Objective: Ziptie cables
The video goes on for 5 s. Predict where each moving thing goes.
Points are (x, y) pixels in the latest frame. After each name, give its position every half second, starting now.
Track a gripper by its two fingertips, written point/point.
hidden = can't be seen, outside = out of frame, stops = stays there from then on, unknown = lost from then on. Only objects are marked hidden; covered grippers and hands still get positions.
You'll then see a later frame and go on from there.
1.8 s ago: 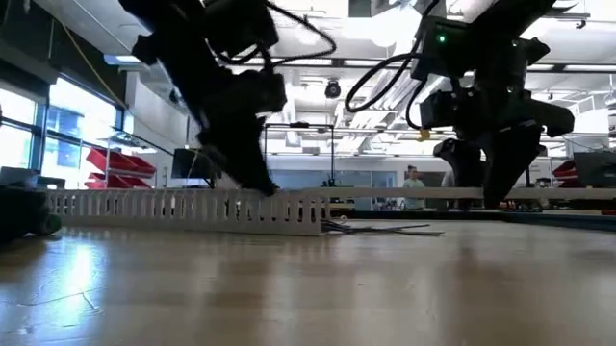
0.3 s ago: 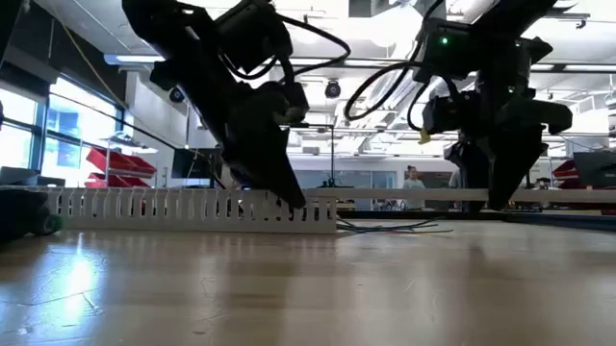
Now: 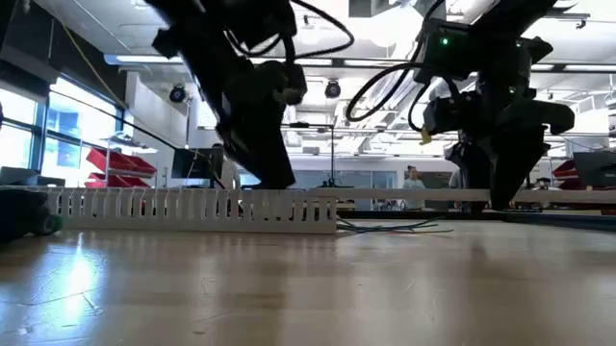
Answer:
gray slotted cable duct: (177, 210) (176, 210) (176, 210) (176, 210) (176, 210) (173, 210) (177, 210) (180, 210) (176, 210) (173, 210) (160, 210)
long gray duct cover: (472, 194) (471, 194) (471, 194) (471, 194) (471, 194) (471, 194) (464, 193) (457, 191) (452, 191) (452, 198) (437, 199)
bundle of thin colored wires: (284, 224) (282, 224) (282, 224) (282, 224) (282, 224) (280, 224) (283, 224) (286, 224) (283, 224) (280, 224) (269, 224)
long black wire: (229, 194) (228, 194) (228, 194) (228, 194) (228, 194) (226, 194) (229, 194) (232, 194) (228, 194) (225, 194) (213, 194)
left gripper: (284, 190)/(294, 184) (257, 190)/(264, 187) (275, 192)/(281, 188) (283, 192)/(289, 188) (291, 192)/(297, 188) (279, 210)/(278, 203) (289, 220)/(283, 212) (296, 221)/(289, 213) (291, 220)/(285, 213) (288, 220)/(282, 213) (275, 222)/(270, 214)
right gripper: (498, 210)/(475, 212) (496, 211)/(474, 212) (496, 211)/(474, 212) (496, 211)/(474, 212) (496, 211)/(474, 212) (496, 211)/(474, 212) (489, 209)/(467, 212) (475, 206)/(455, 208) (463, 200)/(442, 203) (476, 190)/(454, 192) (546, 194)/(541, 193)

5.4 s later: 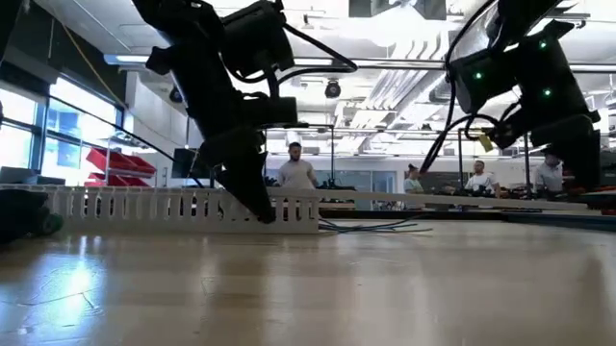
gray slotted cable duct: (155, 210) (155, 210) (150, 210) (152, 210) (145, 210) (137, 210) (140, 210) (145, 210) stops
long gray duct cover: (427, 199) (425, 199) (419, 199) (423, 198) (421, 198) (411, 197) stops
bundle of thin colored wires: (265, 224) (265, 224) (260, 224) (262, 224) (255, 224) (247, 224) (250, 224) (255, 224) stops
long black wire: (209, 194) (209, 194) (204, 194) (206, 194) (199, 194) (192, 194) (193, 194) (199, 194) stops
left gripper: (269, 224)/(267, 214) (268, 225)/(267, 214) (263, 226)/(264, 214) (265, 227)/(266, 214) (262, 220)/(259, 211) (241, 221)/(242, 210) (241, 229)/(244, 215) (255, 216)/(255, 210) (243, 210)/(247, 200) stops
right gripper: (592, 192)/(585, 190) (594, 220)/(587, 214) (580, 217)/(575, 213) (588, 216)/(582, 213) (584, 216)/(578, 212) (585, 216)/(579, 212) (585, 216)/(579, 212) (589, 216)/(583, 212) (589, 216)/(583, 212) (573, 212)/(567, 208) (565, 206)/(559, 203)

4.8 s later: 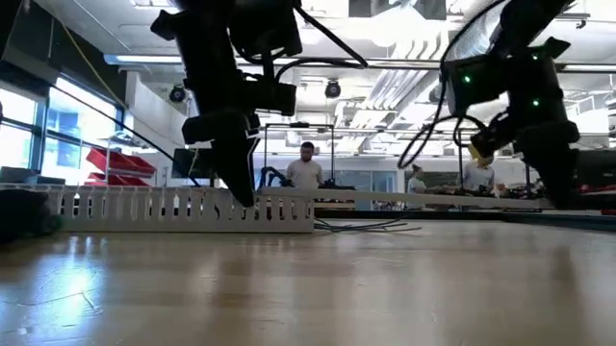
gray slotted cable duct: (148, 210) (143, 210) (142, 210) (140, 210) (139, 210) (138, 210) (137, 209) (133, 206) (133, 199) (134, 206) (136, 208)
long gray duct cover: (412, 198) (417, 199) (413, 199) (408, 199) (404, 199) (403, 198) (402, 198) stops
bundle of thin colored wires: (258, 224) (253, 224) (252, 224) (250, 224) (248, 224) (248, 224) (246, 224) (242, 221) (242, 215) (242, 221) (242, 222)
long black wire: (203, 194) (198, 194) (197, 194) (195, 194) (193, 194) (193, 194) (192, 194) (188, 192) (188, 186) (190, 192) (192, 194)
left gripper: (247, 208)/(251, 199) (242, 208)/(247, 199) (240, 203)/(246, 195) (238, 199)/(245, 191) (237, 195)/(244, 186) (236, 203)/(242, 193) (234, 209)/(239, 199) (230, 207)/(236, 197) (228, 196)/(236, 187) (221, 189)/(232, 183) (197, 192)/(213, 189)
right gripper: (563, 210)/(557, 206) (567, 202)/(561, 199) (561, 202)/(556, 200) (556, 202)/(550, 200) (551, 203)/(545, 201) (555, 210)/(550, 207) (559, 215)/(553, 213) (557, 216)/(552, 213) (557, 216)/(552, 213) (561, 215)/(556, 212) (562, 214)/(557, 211)

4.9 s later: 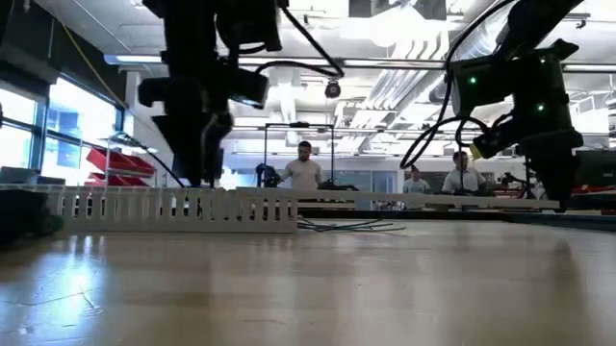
gray slotted cable duct: (135, 210) (138, 206) (139, 210) (146, 210) (171, 209) (176, 209) (175, 209) (168, 209) (163, 210) (168, 210) (179, 210)
long gray duct cover: (398, 198) (398, 196) (401, 197) (403, 197) (411, 194) (416, 193) (403, 194) (394, 194) (386, 195) (385, 195) (374, 195)
bundle of thin colored wires: (242, 223) (243, 221) (242, 223) (247, 223) (273, 223) (277, 222) (276, 222) (269, 222) (262, 223) (267, 223) (277, 223)
long black wire: (191, 195) (196, 191) (202, 194) (208, 196) (227, 196) (231, 195) (229, 195) (224, 196) (219, 198) (226, 199) (237, 200)
left gripper: (195, 187)/(213, 186) (201, 201)/(213, 194) (202, 208)/(213, 201) (203, 222)/(213, 211) (230, 218)/(236, 209) (234, 217)/(240, 209) (231, 217)/(237, 209) (209, 213)/(219, 204) (182, 209)/(195, 201) (187, 220)/(196, 210) (197, 219)/(206, 210)
right gripper: (562, 214)/(557, 211) (562, 213)/(557, 210) (563, 212)/(559, 210) (564, 211)/(560, 208) (569, 197)/(563, 195) (571, 198)/(565, 196) (552, 196)/(546, 194) (543, 196)/(537, 194) (542, 198)/(537, 196) (557, 207)/(552, 205) (533, 215)/(528, 212)

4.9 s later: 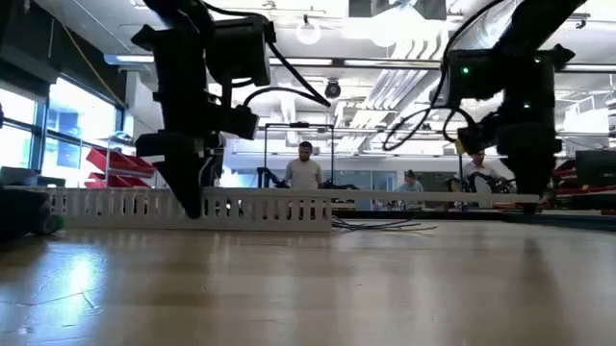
gray slotted cable duct: (176, 210) (187, 206) (193, 196) (197, 207) (197, 210) (197, 210) (190, 210) stops
long gray duct cover: (373, 195) (379, 193) (383, 186) (381, 193) (380, 194) (380, 194) (370, 193) (367, 194) (372, 194) (366, 195) (361, 195)
bundle of thin colored wires: (274, 223) (286, 220) (294, 212) (294, 221) (294, 223) (294, 223) (283, 223) stops
long black wire: (235, 200) (248, 200) (256, 192) (254, 200) (252, 203) (251, 203) (254, 207) (257, 208) (260, 206) (252, 205) (244, 204)
left gripper: (194, 219)/(204, 210) (207, 215)/(215, 207) (213, 197)/(222, 190) (182, 188)/(195, 182) (177, 209)/(191, 200) (179, 215)/(193, 205) (192, 217)/(204, 208) (200, 212)/(211, 203) (202, 203)/(215, 194) (202, 207)/(213, 198) (202, 210)/(212, 201)
right gripper: (531, 215)/(526, 212) (544, 215)/(539, 212) (573, 213)/(568, 210) (572, 213)/(567, 210) (571, 213)/(566, 210) (567, 212)/(562, 209) (538, 212)/(534, 209) (529, 213)/(524, 210) (536, 213)/(531, 210) (526, 212)/(521, 210) (515, 211)/(510, 209)

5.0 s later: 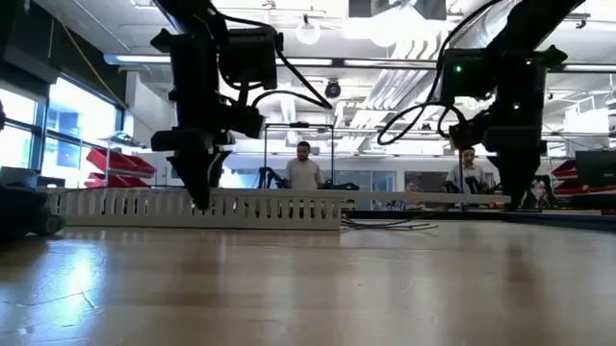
gray slotted cable duct: (190, 209) (192, 205) (192, 204) (183, 208) (184, 209) (189, 209) (197, 209) (204, 210) (211, 210) (219, 210) (218, 210)
bundle of thin colored wires: (281, 222) (284, 220) (286, 220) (279, 222) (280, 222) (283, 222) (293, 222) (303, 223) stops
long black wire: (244, 204) (243, 201) (243, 199) (238, 202) (239, 203) (244, 204) (251, 204) (258, 205) (265, 205) stops
left gripper: (202, 210)/(212, 201) (203, 206)/(213, 196) (198, 204)/(211, 194) (188, 202)/(202, 194) (166, 200)/(181, 193) (172, 209)/(184, 201) (185, 213)/(195, 205) (193, 207)/(204, 200) (189, 198)/(203, 193) (184, 202)/(197, 196) (187, 215)/(196, 207)

